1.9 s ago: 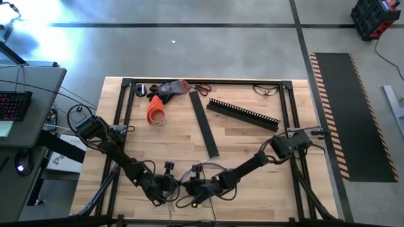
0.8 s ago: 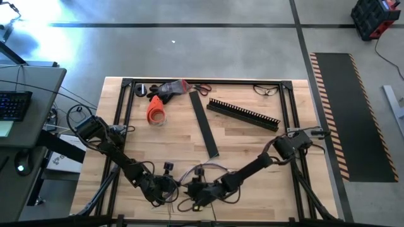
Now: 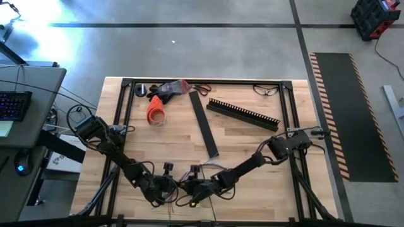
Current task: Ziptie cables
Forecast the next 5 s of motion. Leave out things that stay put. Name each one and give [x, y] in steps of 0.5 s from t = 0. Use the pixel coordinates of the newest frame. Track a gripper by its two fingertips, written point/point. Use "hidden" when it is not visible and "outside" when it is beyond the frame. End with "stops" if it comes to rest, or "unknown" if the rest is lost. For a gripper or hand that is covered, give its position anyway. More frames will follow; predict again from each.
black zip tie: [205, 190] [205, 192] [205, 192] [205, 192] [207, 195] [209, 200] stops
robot's left gripper: [180, 185]/[180, 185] [180, 185]/[180, 185] [180, 185]/[180, 185] [180, 185]/[180, 185] [180, 185]/[180, 185] [179, 185]/[179, 185] [181, 175]/[181, 175] [182, 163]/[182, 163] [186, 160]/[186, 160] [190, 162]/[190, 162] [193, 166]/[193, 166]
robot's right gripper: [180, 187]/[180, 184] [181, 186]/[181, 184] [180, 186]/[180, 184] [180, 185]/[180, 185] [185, 187]/[185, 187] [192, 190]/[192, 190] [191, 188]/[192, 179] [222, 127]/[225, 119] [229, 117]/[232, 110] [228, 120]/[231, 114] [231, 119]/[234, 114]

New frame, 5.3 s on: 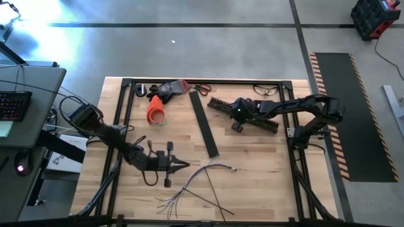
black slotted cable duct: [243, 115] [234, 113] [204, 132] [188, 146] [187, 147] stops
black zip tie: [209, 201] [209, 201] [209, 201] [209, 201] [209, 201] [209, 201] [209, 201] [207, 202] [200, 204] [197, 206] [196, 206]
black zip tie: [215, 194] [215, 194] [215, 194] [215, 194] [215, 194] [215, 194] [215, 194] [213, 194] [207, 197] [205, 201] [205, 203]
robot's left gripper: [191, 166]/[191, 166] [177, 158]/[177, 158] [171, 153]/[171, 153] [161, 162]/[161, 162] [159, 165]/[159, 165] [154, 169]/[154, 169] [161, 175]/[161, 175] [165, 179]/[165, 179] [171, 176]/[171, 176] [186, 164]/[186, 164] [199, 158]/[199, 158]
robot's right gripper: [235, 117]/[235, 116] [226, 116]/[226, 116] [196, 141]/[196, 141] [178, 155]/[178, 154] [178, 155]/[178, 147] [221, 170]/[221, 163] [230, 173]/[231, 165] [228, 175]/[228, 175] [222, 189]/[222, 189] [223, 192]/[223, 192] [223, 195]/[222, 195]

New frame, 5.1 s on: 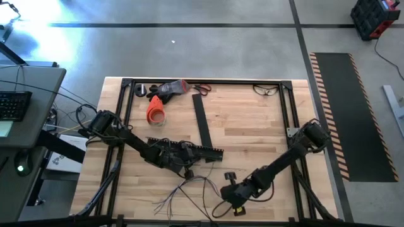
bundle of multicolored wires: [186, 188] [185, 191] [184, 194] [182, 192] [184, 191] [186, 189] [190, 185] [192, 182] [188, 174] [179, 161] [171, 148]
black zip tie: [196, 206] [197, 207] [197, 211] [197, 211] [198, 211] [200, 210] [202, 208] [204, 205] [194, 197] [175, 186] [157, 175]
black zip tie: [205, 203] [205, 205] [208, 205] [210, 204] [216, 202] [216, 200] [218, 196] [223, 192] [216, 187] [202, 181] [187, 175]
robot's left gripper: [200, 159]/[200, 159] [203, 159]/[203, 159] [204, 162]/[204, 162] [194, 168]/[194, 168] [189, 167]/[189, 167] [188, 174]/[188, 176] [197, 179]/[197, 190] [190, 184]/[191, 189] [186, 180]/[186, 180] [155, 149]/[155, 149] [153, 146]/[153, 146]
robot's right gripper: [223, 198]/[223, 198] [219, 205]/[219, 205] [226, 196]/[225, 192] [206, 188]/[204, 176] [211, 181]/[210, 178] [213, 175]/[213, 175] [211, 173]/[211, 173] [217, 168]/[217, 168] [221, 166]/[221, 166] [202, 150]/[202, 150] [200, 149]/[200, 149]

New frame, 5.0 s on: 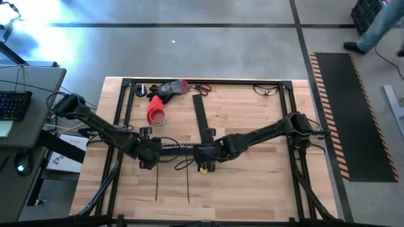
bundle of multicolored wires: [171, 148] [171, 149] [171, 150] [171, 150] [171, 151] [171, 151] [172, 151] [176, 151] [182, 152] [187, 151] [189, 151]
black zip tie: [157, 175] [156, 169] [154, 172] [153, 173] [153, 173] [152, 173] [152, 172] [155, 172] [161, 172] [167, 178] [167, 178]
black zip tie: [187, 175] [182, 177] [180, 178] [179, 177] [178, 177] [177, 176] [177, 176] [184, 175] [195, 173] [198, 171] [203, 164]
robot's left gripper: [153, 146]/[153, 146] [153, 147]/[153, 149] [157, 149]/[157, 149] [169, 147]/[169, 147] [175, 152]/[175, 153] [176, 152]/[176, 152] [177, 153]/[177, 153] [177, 153]/[177, 153] [179, 156]/[179, 156] [179, 159]/[179, 160] [180, 161]/[181, 162]
robot's right gripper: [200, 149]/[200, 149] [206, 149]/[206, 149] [207, 151]/[207, 149] [208, 172]/[209, 162] [204, 172]/[208, 164] [198, 176]/[201, 168] [200, 171]/[200, 171] [210, 153]/[210, 153] [219, 147]/[219, 146] [229, 144]/[229, 143] [239, 147]/[238, 139]

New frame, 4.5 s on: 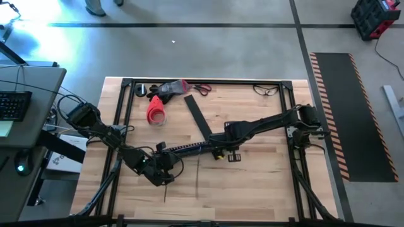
bundle of multicolored wires: [187, 151] [189, 151] [190, 151] [191, 151] [191, 162] stops
black slotted cable duct: [189, 149] [190, 150] [190, 150] [191, 150] [190, 161] stops
flat black duct cover: [204, 127] [204, 127] [204, 127] [204, 127] [204, 127] [204, 127] [205, 126] [208, 126] [210, 126] stops
black zip tie: [167, 178] [167, 178] [172, 177] [177, 176] [170, 183] stops
black zip tie: [198, 171] [203, 164] [203, 166] [204, 167] [195, 184] stops
robot's left gripper: [179, 159]/[179, 160] [180, 161]/[181, 162] [183, 160]/[183, 160] [181, 149]/[181, 152] [189, 163]/[190, 166] [181, 172]/[181, 175] [174, 166]/[175, 169] [175, 165]/[175, 168] [174, 161]/[175, 164] stops
robot's right gripper: [229, 144]/[229, 143] [239, 147]/[238, 139] [218, 129]/[220, 122] [210, 139]/[212, 130] [213, 152]/[214, 144] [201, 136]/[208, 127] [200, 132]/[208, 124] [207, 134]/[211, 128] [213, 133]/[213, 133] [210, 133]/[212, 127] [215, 134]/[220, 122]

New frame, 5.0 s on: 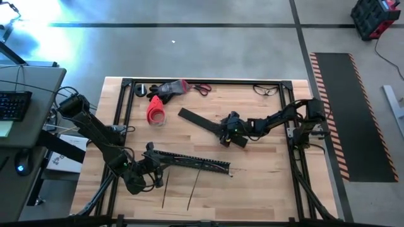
flat black duct cover: [213, 127] [212, 126] [213, 134] [196, 144] [187, 154] [186, 158] [187, 159] [188, 159] [188, 159] [191, 162] [192, 163]
robot's left gripper: [174, 158]/[175, 161] [174, 158]/[175, 162] [173, 157]/[174, 161] [159, 148]/[160, 151] [149, 149]/[149, 149] [149, 149]/[149, 149] [149, 149]/[149, 149] [153, 153]/[153, 153] [154, 154]/[154, 154] [155, 152]/[155, 152] [160, 155]/[160, 155]
robot's right gripper: [215, 134]/[220, 121] [218, 136]/[221, 129] [218, 139]/[221, 133] [207, 149]/[209, 141] [191, 161]/[192, 152] [190, 162]/[191, 153] [193, 163]/[195, 155] [193, 163]/[194, 155] [193, 164]/[195, 156] [197, 167]/[199, 159] [198, 168]/[200, 160]

